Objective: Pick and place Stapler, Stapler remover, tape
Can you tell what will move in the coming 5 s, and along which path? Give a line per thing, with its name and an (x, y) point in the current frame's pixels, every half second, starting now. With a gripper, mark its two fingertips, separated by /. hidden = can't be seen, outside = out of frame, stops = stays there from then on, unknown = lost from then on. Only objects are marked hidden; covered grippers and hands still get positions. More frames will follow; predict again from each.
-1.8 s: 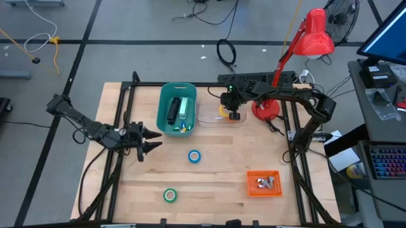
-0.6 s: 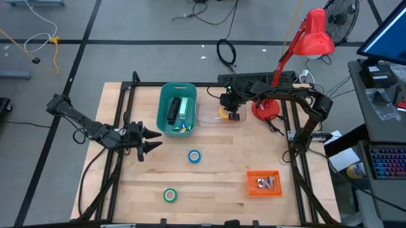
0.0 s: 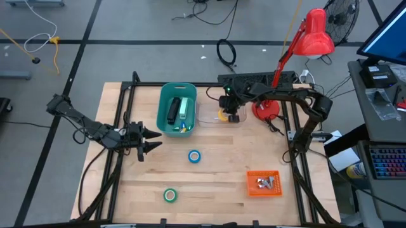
robot's left gripper: (162, 135)/(163, 143) (162, 135)/(163, 143) (162, 135)/(163, 143) (162, 135)/(162, 143) (162, 134)/(162, 141) (162, 134)/(161, 140) (165, 160)/(163, 167) (162, 181)/(165, 187) (163, 193)/(168, 198) (162, 189)/(170, 192) (160, 191)/(168, 195)
robot's right gripper: (222, 111)/(222, 110) (221, 113)/(221, 111) (222, 114)/(221, 111) (224, 115)/(223, 110) (224, 111)/(224, 108) (236, 111)/(236, 111) (248, 117)/(248, 117) (250, 125)/(250, 125) (254, 124)/(254, 124) stops

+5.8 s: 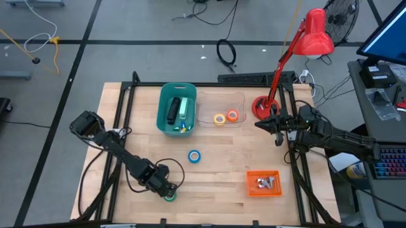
green tape roll: (170, 195) (170, 193) (186, 172) (203, 125) (212, 108) (214, 106) (210, 110) (209, 113) stops
robot's left gripper: (160, 191)/(168, 194) (163, 190)/(168, 192) (187, 185)/(188, 185) (203, 123)/(204, 124) (207, 95)/(208, 96) (213, 104)/(213, 105) (208, 105)/(208, 106) (208, 107)/(209, 108) (208, 109)/(208, 111) (209, 105)/(211, 113) (206, 106)/(209, 116)

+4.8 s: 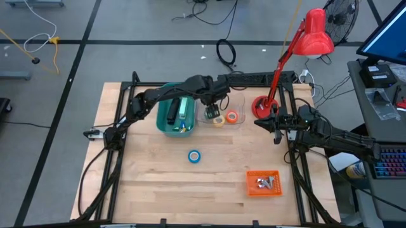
blue tape roll: (194, 156) hidden hidden hidden (194, 156) (195, 157) (196, 158) (203, 155) (214, 143) (220, 128) (227, 113)
robot's left gripper: (210, 99)/(213, 108) (200, 129)/(203, 139) (198, 147)/(198, 158) (200, 148)/(196, 159) (198, 146)/(194, 155) (203, 147)/(200, 155) (201, 151)/(199, 155) (200, 151)/(199, 152) (222, 127)/(222, 129) (233, 89)/(233, 90) (230, 100)/(230, 101)

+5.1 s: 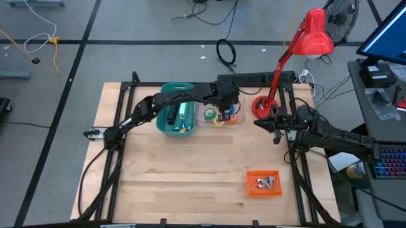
robot's left gripper: (228, 103)/(229, 104) (224, 108)/(224, 109) (223, 110)/(224, 111) (223, 107)/(224, 114) (223, 97)/(226, 108) (213, 100)/(218, 111) (212, 111)/(216, 124) (204, 109)/(208, 123) (188, 116)/(192, 128) (164, 115)/(166, 127) (147, 117)/(147, 129)

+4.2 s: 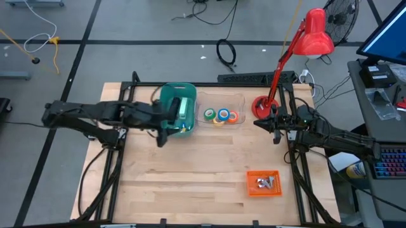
robot's left gripper: (179, 117)/(182, 129) (156, 117)/(157, 128) (144, 119)/(143, 130) (142, 117)/(143, 127) (141, 115)/(143, 125) (141, 115)/(143, 125) (143, 115)/(144, 125) (150, 120)/(151, 131) (157, 129)/(156, 140) (159, 133)/(157, 144) (159, 132)/(157, 143)
robot's right gripper: (253, 123)/(253, 123) (253, 122)/(253, 122) (253, 123)/(253, 123) (253, 131)/(253, 131) (253, 134)/(253, 134) (254, 138)/(254, 138) stops

